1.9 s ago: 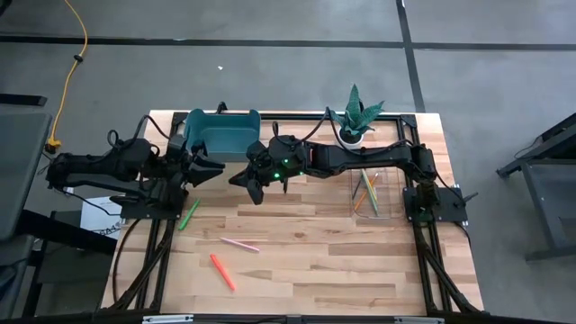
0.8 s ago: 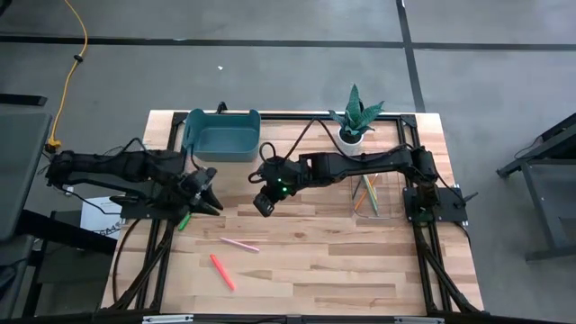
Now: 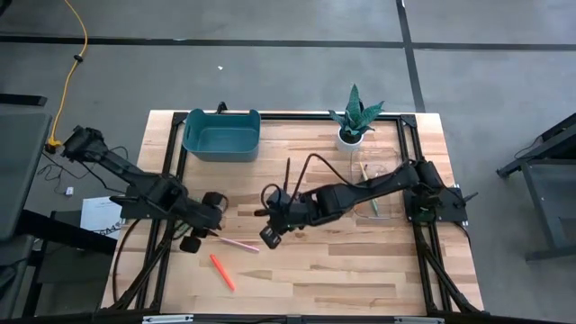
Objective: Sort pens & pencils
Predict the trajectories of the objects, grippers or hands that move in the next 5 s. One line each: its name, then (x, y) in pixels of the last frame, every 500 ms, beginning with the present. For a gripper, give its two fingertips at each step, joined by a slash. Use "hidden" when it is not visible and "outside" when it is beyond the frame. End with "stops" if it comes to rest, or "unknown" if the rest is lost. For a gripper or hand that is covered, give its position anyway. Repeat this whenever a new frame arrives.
robot's left gripper: (220, 231)/(218, 236) (230, 239)/(228, 243) (231, 241)/(229, 246) (231, 240)/(229, 245) (230, 240)/(229, 244) (229, 240)/(228, 245) (230, 243)/(229, 243) (229, 243)/(229, 244) (228, 241)/(227, 244) stops
robot's right gripper: (268, 222)/(268, 222) (275, 239)/(275, 239) stops

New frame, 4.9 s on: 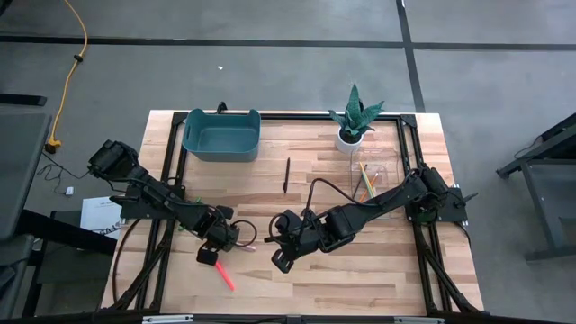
light pink pen: (239, 244) (239, 244) (239, 244) (237, 245) (235, 244) (239, 229) (242, 199) (239, 165) (234, 139) (232, 129) (234, 129)
robot's left gripper: (223, 241)/(222, 244) (222, 242)/(221, 245) (222, 242)/(221, 245) (221, 242)/(221, 244) (221, 241)/(221, 243) (226, 229)/(226, 230) (234, 206)/(233, 207) (227, 172)/(227, 174) (219, 138)/(219, 140) (216, 131)/(216, 132) (221, 131)/(221, 133)

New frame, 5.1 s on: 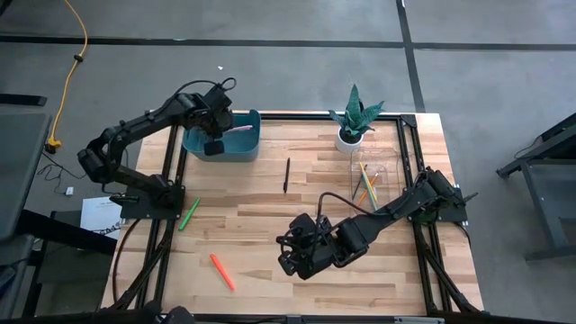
light pink pen: (234, 130) (233, 137) (232, 142) stops
robot's left gripper: (219, 131)/(219, 133) (219, 135)/(219, 142) (218, 170)/(216, 175) (214, 204)/(210, 211) (209, 238)/(204, 244) (210, 262)/(204, 267) (210, 264)/(204, 269) (217, 260)/(212, 265) stops
robot's right gripper: (288, 240)/(288, 240) (288, 240)/(288, 240) (289, 240)/(289, 240) (288, 246)/(288, 246) (285, 255)/(285, 255) (276, 252)/(276, 252) (272, 255)/(272, 255) (272, 262)/(272, 262) stops

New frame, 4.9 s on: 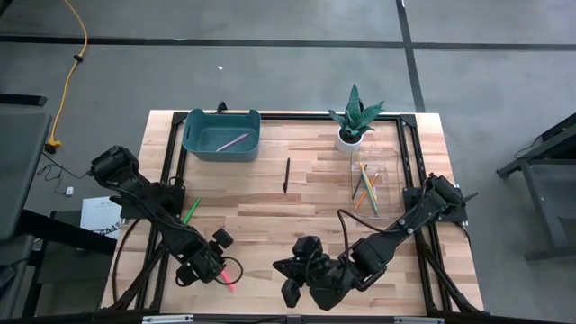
red-orange pen: (222, 273) (222, 273) (222, 273) (223, 267) (228, 242) (232, 217) (233, 180) (230, 147) (230, 144) (231, 149) (231, 151)
robot's left gripper: (217, 260)/(212, 265) (217, 262)/(212, 267) (216, 263)/(213, 265) (216, 264)/(214, 266) (218, 252)/(217, 254) (224, 213)/(223, 216) (223, 178)/(222, 180) (219, 145)/(219, 148) (213, 134)/(214, 137) (214, 131)/(215, 135) (213, 138)/(214, 141)

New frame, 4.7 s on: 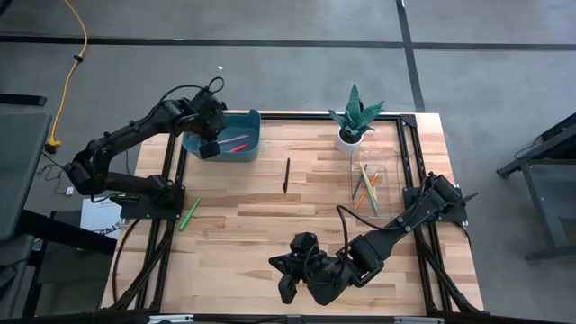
robot's left gripper: (214, 130)/(215, 135) (211, 141)/(211, 145) (197, 158)/(198, 162) (193, 178)/(194, 182) (200, 195)/(200, 198) (195, 210)/(196, 214) (185, 219)/(185, 222) (173, 228)/(175, 232) (174, 228)/(176, 231) (189, 226)/(191, 228) (193, 219)/(196, 221)
robot's right gripper: (269, 261)/(269, 261) (268, 257)/(268, 257) (267, 256)/(267, 256) (267, 257)/(267, 257) (266, 257)/(266, 257) (265, 254)/(265, 254) (262, 250)/(262, 250) (257, 237)/(257, 237) (256, 250)/(256, 250) stops

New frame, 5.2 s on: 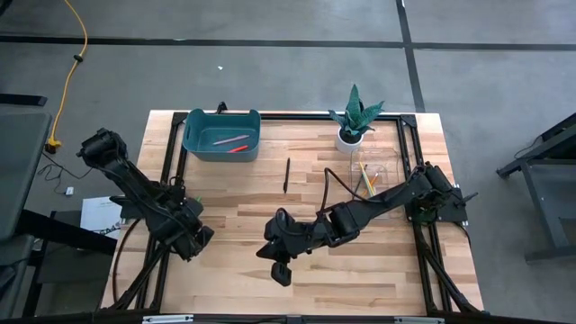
robot's left gripper: (194, 221)/(197, 224) (191, 222)/(194, 224) (190, 223)/(192, 225) (190, 221)/(193, 224) (186, 221)/(189, 224) (183, 219)/(185, 221) (181, 221)/(182, 222) (184, 223)/(184, 224) (182, 229)/(183, 229) (183, 235)/(183, 235) (181, 235)/(181, 235)

